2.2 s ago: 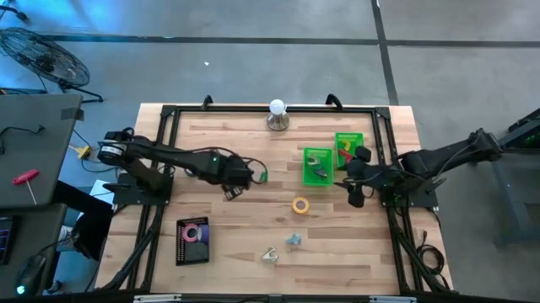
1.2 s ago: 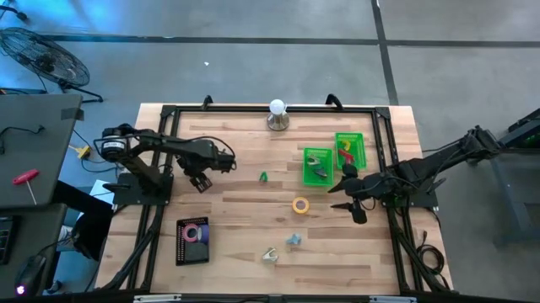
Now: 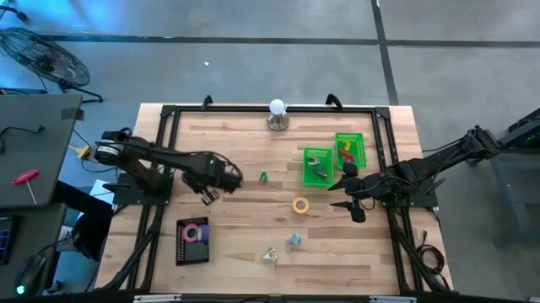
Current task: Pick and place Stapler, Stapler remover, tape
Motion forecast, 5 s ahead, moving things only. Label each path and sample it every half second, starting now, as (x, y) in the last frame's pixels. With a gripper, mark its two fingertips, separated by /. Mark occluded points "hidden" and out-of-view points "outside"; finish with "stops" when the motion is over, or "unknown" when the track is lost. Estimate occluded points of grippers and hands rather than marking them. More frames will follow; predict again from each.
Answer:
pink tape roll: (191, 232) hidden (190, 231) hidden hidden hidden hidden (186, 246) stops
purple tape roll: (202, 234) hidden hidden hidden hidden hidden hidden (197, 253) stops
robot's left gripper: (193, 181)/(195, 183) (210, 227)/(211, 228) (205, 255)/(207, 256) (204, 257)/(205, 258) (199, 265)/(201, 266) (189, 254)/(199, 261) (192, 216)/(199, 223) (210, 174)/(217, 180) (201, 149)/(209, 153) (197, 156)/(205, 159) (200, 153)/(207, 155)
robot's right gripper: (329, 205)/(327, 191) (331, 207)/(328, 194) (331, 209)/(328, 196) (333, 218)/(329, 204) (333, 219)/(328, 205) (333, 219)/(328, 205) (332, 216)/(327, 202) stops

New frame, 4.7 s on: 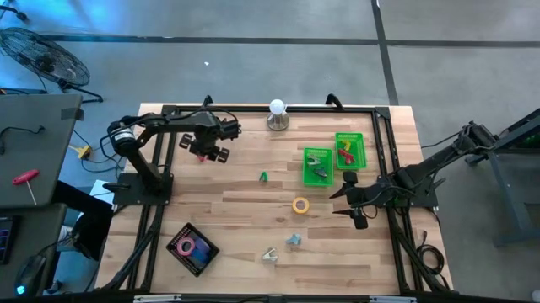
pink staple remover: (201, 157) (201, 157) hidden hidden hidden hidden (289, 195) (305, 188) (314, 173) (327, 175) (327, 175)
robot's left gripper: (199, 155)/(206, 158) (198, 157)/(206, 159) (193, 155)/(194, 156) (193, 156)/(193, 156) (204, 152)/(204, 152) (264, 159)/(264, 159) (287, 196)/(287, 196) (303, 194)/(303, 194) (315, 175)/(315, 175) (326, 177)/(326, 177) (325, 177)/(325, 177)
robot's right gripper: (332, 213)/(329, 199) (333, 215)/(330, 202) (333, 215)/(330, 202) (333, 215)/(330, 202) (332, 215)/(329, 202) (329, 215)/(326, 202) (328, 213)/(323, 198) (325, 203)/(323, 187) (324, 180)/(326, 165) (319, 186)/(321, 171) (319, 185)/(320, 172)

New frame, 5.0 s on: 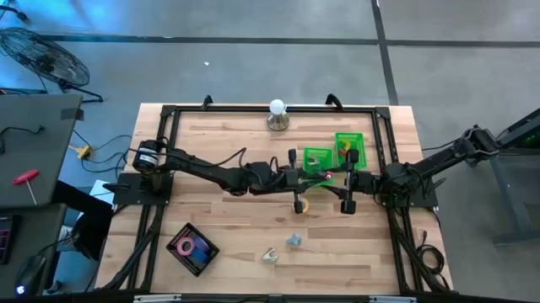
pink staple remover: (327, 175) (327, 178) (325, 176) (332, 157) (347, 147) hidden hidden hidden (350, 160) stops
robot's left gripper: (325, 177)/(325, 177) (325, 180)/(325, 180) (318, 185)/(318, 185) (297, 176)/(297, 176) (284, 180)/(284, 180) (281, 181)/(281, 181) (269, 182)/(269, 182) (246, 170)/(246, 170) (247, 179)/(247, 179) (247, 184)/(247, 184) (246, 195)/(246, 195)
robot's right gripper: (319, 185)/(320, 172) (320, 182)/(320, 177) (319, 179)/(319, 175) (326, 157)/(328, 155) (346, 146)/(348, 144) (344, 149)/(353, 142) (321, 167)/(326, 154) (320, 196)/(318, 180) (313, 223)/(307, 206) (307, 241)/(298, 226) (303, 248)/(294, 234)

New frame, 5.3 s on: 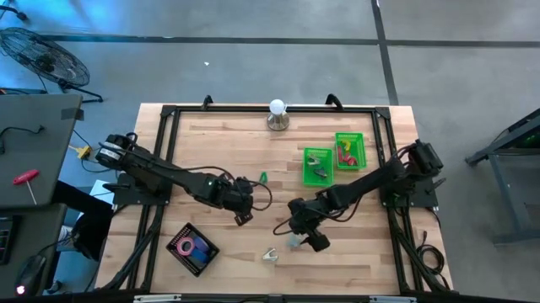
light blue staple remover: (294, 240) (293, 240) (293, 240) (291, 239) (294, 224) hidden hidden (311, 174) stops
robot's left gripper: (245, 198)/(245, 198) (245, 199)/(245, 199) (245, 199)/(245, 199) (245, 199)/(245, 199) (244, 204)/(244, 204) (244, 207)/(244, 207) (243, 206)/(243, 206) (244, 202)/(244, 202) (247, 183)/(247, 183) (257, 177)/(257, 177) (258, 168)/(262, 175)
robot's right gripper: (300, 244)/(292, 229) (299, 246)/(291, 231) (298, 245)/(291, 232) (293, 238)/(293, 237) (291, 232)/(291, 232) (317, 166)/(317, 166) (316, 163)/(316, 162) (312, 164)/(314, 157) (307, 176)/(308, 167) (311, 203)/(309, 193) (315, 207)/(312, 198)

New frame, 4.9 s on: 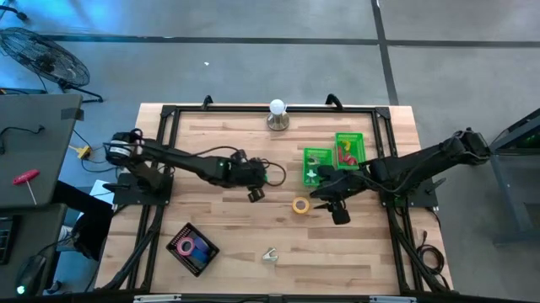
green staple remover: (263, 177) hidden hidden hidden (263, 177) hidden hidden hidden (278, 204) stops
robot's left gripper: (258, 171)/(261, 176) (259, 167)/(262, 176) (263, 171)/(257, 178) (259, 167)/(252, 173) (263, 170)/(255, 173) (269, 173)/(261, 176) (265, 180)/(259, 182) (268, 194)/(265, 197) (279, 205)/(275, 207) stops
robot's right gripper: (314, 208)/(311, 198) (316, 206)/(313, 197) (315, 207)/(312, 198) (312, 207)/(310, 198) (306, 206)/(304, 197) (307, 203)/(305, 195) (307, 203)/(305, 194) (305, 201)/(303, 192) (306, 215)/(302, 206) (295, 207)/(292, 199) (281, 208)/(277, 200)

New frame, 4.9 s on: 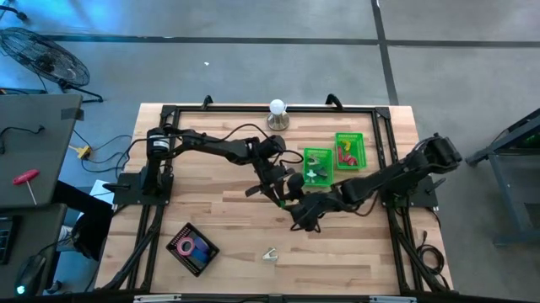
robot's left gripper: (283, 205)/(280, 207) (281, 206)/(278, 208) (281, 206)/(278, 208) (284, 204)/(281, 206) (286, 201)/(282, 204) (288, 200)/(278, 207) (288, 200)/(278, 207) (284, 182)/(275, 192) (271, 184)/(265, 194) (270, 191)/(265, 200) (274, 197)/(268, 207)
robot's right gripper: (282, 206)/(279, 199) (281, 207)/(278, 200) (281, 207)/(279, 204) (282, 205)/(280, 202) (283, 204)/(282, 201) (283, 204)/(281, 201) (283, 203)/(282, 201) (296, 192)/(295, 189) (339, 162)/(341, 159) (348, 155)/(354, 146) (344, 161)/(350, 151)

